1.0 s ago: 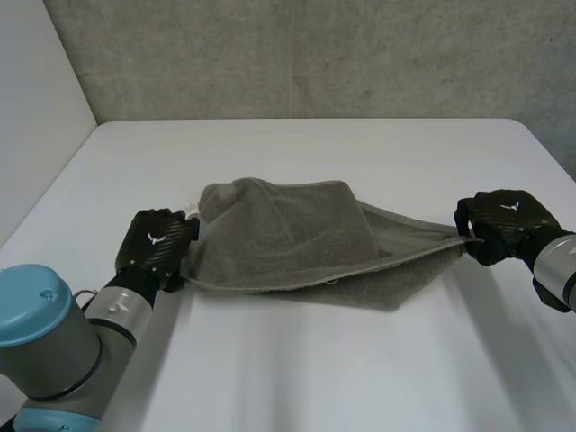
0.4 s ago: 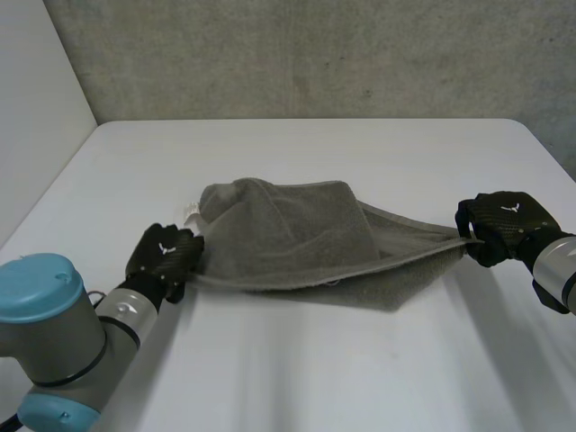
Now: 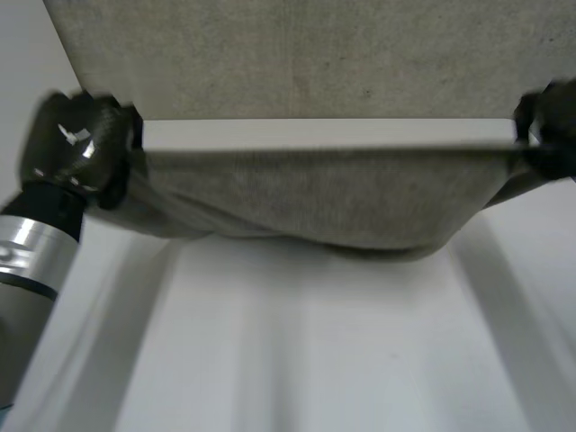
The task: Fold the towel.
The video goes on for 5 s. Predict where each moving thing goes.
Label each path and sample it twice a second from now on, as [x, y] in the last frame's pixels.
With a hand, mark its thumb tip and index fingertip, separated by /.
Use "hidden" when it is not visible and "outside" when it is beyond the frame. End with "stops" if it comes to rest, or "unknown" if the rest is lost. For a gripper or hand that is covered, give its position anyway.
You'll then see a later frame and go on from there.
gray towel: [315, 196] [337, 250] [324, 38] [297, 185] [302, 203] [304, 212] [304, 212] [317, 225] [323, 245] [327, 237] [325, 233]
left hand: [129, 177]/[137, 139] [164, 183]/[172, 159] outside [163, 204]/[169, 175] [166, 236]/[170, 203] [165, 257]/[175, 220] [168, 262]/[181, 224] [136, 249]/[151, 217] [158, 229]/[175, 196] [178, 208]/[201, 153] [180, 216]/[197, 148]
right hand: [533, 163]/[522, 137] [509, 183]/[486, 162] outside [442, 211]/[427, 185] [448, 243]/[433, 219] [452, 254]/[436, 230] [454, 253]/[437, 229] [506, 273]/[484, 251] [492, 224]/[469, 201] [481, 216]/[456, 166] [482, 230]/[462, 182]

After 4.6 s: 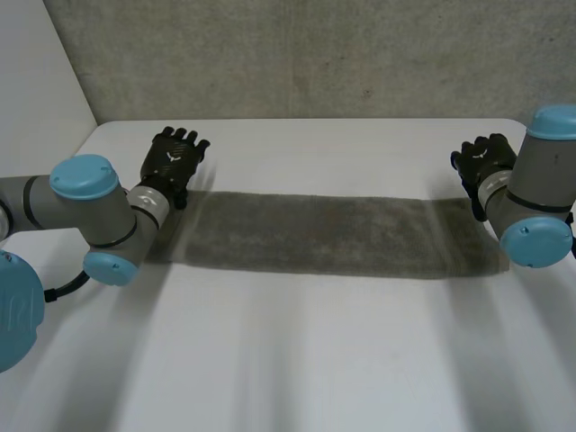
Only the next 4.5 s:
gray towel: [328, 234] [324, 233] [321, 233] [329, 237] [344, 245] [342, 246] [342, 244] [318, 247] [303, 249] [303, 250]
left hand: [182, 204]/[206, 143] [180, 219]/[194, 149] [178, 234]/[183, 154] [177, 242]/[178, 158] [176, 244]/[176, 159] [205, 236]/[216, 150] [236, 231]/[255, 143] [239, 231]/[252, 144] [223, 206]/[228, 112] [179, 143]/[169, 32]
right hand: [479, 217]/[454, 159] [483, 233]/[464, 188] [486, 248]/[474, 217] [417, 245]/[404, 217] [299, 228]/[281, 197] [377, 235]/[347, 175] [427, 229]/[409, 194] [373, 232]/[348, 165] [369, 207]/[348, 114] [442, 140]/[439, 33]

